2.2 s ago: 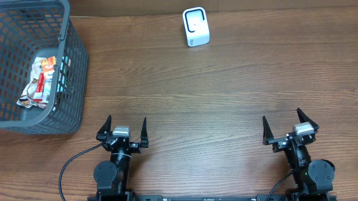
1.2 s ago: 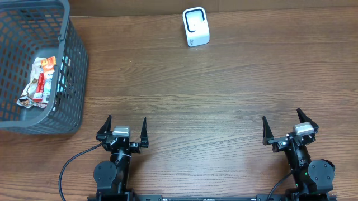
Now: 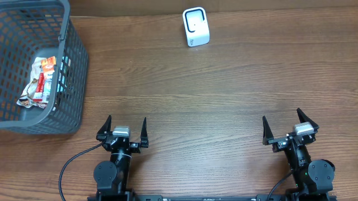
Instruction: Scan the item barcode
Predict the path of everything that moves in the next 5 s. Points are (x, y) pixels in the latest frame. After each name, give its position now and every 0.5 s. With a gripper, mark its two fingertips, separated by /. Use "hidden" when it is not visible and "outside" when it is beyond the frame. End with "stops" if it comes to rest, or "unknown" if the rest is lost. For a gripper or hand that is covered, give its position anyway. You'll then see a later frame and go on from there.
robot's left gripper: (113, 116)/(143, 118) (113, 116)/(143, 118) (113, 116)/(143, 118) (113, 116)/(142, 118) (104, 121)/(132, 116) (91, 127)/(122, 118) (30, 120)/(81, 113) outside outside/(47, 3) outside outside/(36, 5)

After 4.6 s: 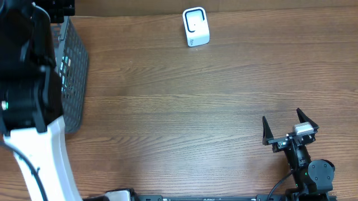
orange tissue pack: hidden hidden (49, 65) (49, 65) (49, 65) (49, 65) (49, 65) (50, 68) (43, 62) (26, 52) (8, 51)
teal packet: (55, 76) (55, 76) (55, 76) (55, 76) (55, 76) (55, 76) (55, 76) (55, 75) (48, 67) (33, 54) (16, 47)
robot's left gripper: outside outside/(27, 16) (10, 68)/(36, 49) (22, 78)/(48, 64) (30, 79)/(57, 69) (33, 69)/(60, 61) (52, 81)/(75, 74) (59, 81)/(70, 77) (57, 80)/(68, 76) (21, 54)/(37, 49) (22, 61)/(36, 51)

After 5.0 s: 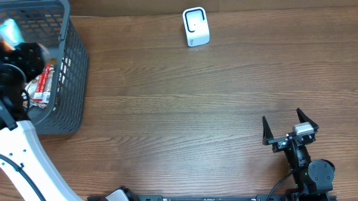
orange tissue pack: (8, 51) hidden hidden hidden hidden hidden hidden hidden (218, 86) stops
teal packet: (16, 47) (98, 62) (179, 76) (221, 88) (218, 92) stops
robot's left gripper: (22, 61)/(36, 51) (103, 71)/(118, 66) (180, 79)/(194, 80) (211, 90)/(224, 92) (209, 96)/(221, 98) (205, 97)/(230, 101) (206, 87)/(233, 92) (203, 82)/(229, 88) (112, 33)/(143, 29) outside/(30, 32) (13, 77)/(42, 67)

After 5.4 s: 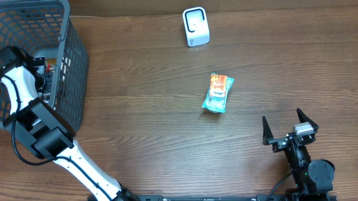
red stick packet: (42, 82) (42, 82) (45, 83) (45, 83) (33, 71) (45, 93) (55, 108) (55, 106) (53, 103) (41, 86) (47, 81)
white and brown snack pouch: (42, 83) (42, 83) (46, 84) (46, 84) (47, 83) (48, 84) (48, 84) (48, 84) (48, 84) (48, 84) (50, 82)
robot's left gripper: (37, 90)/(62, 85) (38, 88)/(63, 84) (50, 87)/(58, 86) (51, 87)/(57, 85) (32, 66)/(32, 66) (39, 77)/(43, 76) (35, 87)/(60, 76) (50, 110)/(70, 94) (67, 110)/(68, 109) (42, 85)/(42, 85) (48, 84)/(48, 84)

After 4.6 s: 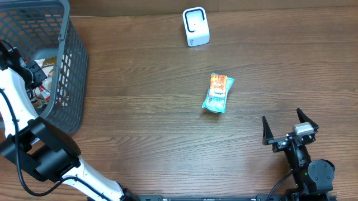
red stick packet: (35, 78) (50, 82) (54, 84) (55, 84) (55, 84) (55, 84) (55, 84) hidden hidden (36, 75) (24, 61)
white and brown snack pouch: (48, 84) (51, 81) (55, 78) (57, 77) (57, 77) (57, 77) (56, 78) (54, 79) (51, 79) (43, 74) (24, 55)
robot's left gripper: (38, 81)/(38, 81) (53, 86)/(53, 86) (45, 88)/(64, 80) (39, 83)/(60, 75) (41, 78)/(64, 69) (54, 86)/(72, 78) (46, 91)/(69, 81) (46, 93)/(68, 80) (55, 84)/(55, 84) (48, 80)/(49, 80) (27, 64)/(28, 63)

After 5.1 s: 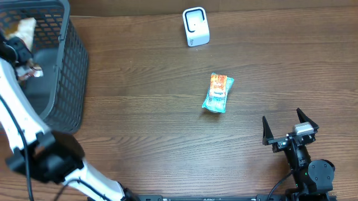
red stick packet: (21, 58) (64, 51) (127, 75) (149, 96) (145, 94) hidden (141, 90) (141, 90) (141, 90) (140, 92) (138, 93)
white and brown snack pouch: (20, 50) (65, 39) (137, 66) (158, 91) (158, 99) (157, 100) stops
robot's left gripper: (19, 57)/(20, 56) (59, 41)/(60, 41) (140, 70)/(141, 70) (158, 96)/(159, 95) (151, 98)/(171, 94) (133, 98)/(151, 92) (136, 95)/(143, 91) (142, 95)/(146, 91) (140, 99)/(146, 93) (144, 97)/(144, 97) (142, 96)/(142, 96)

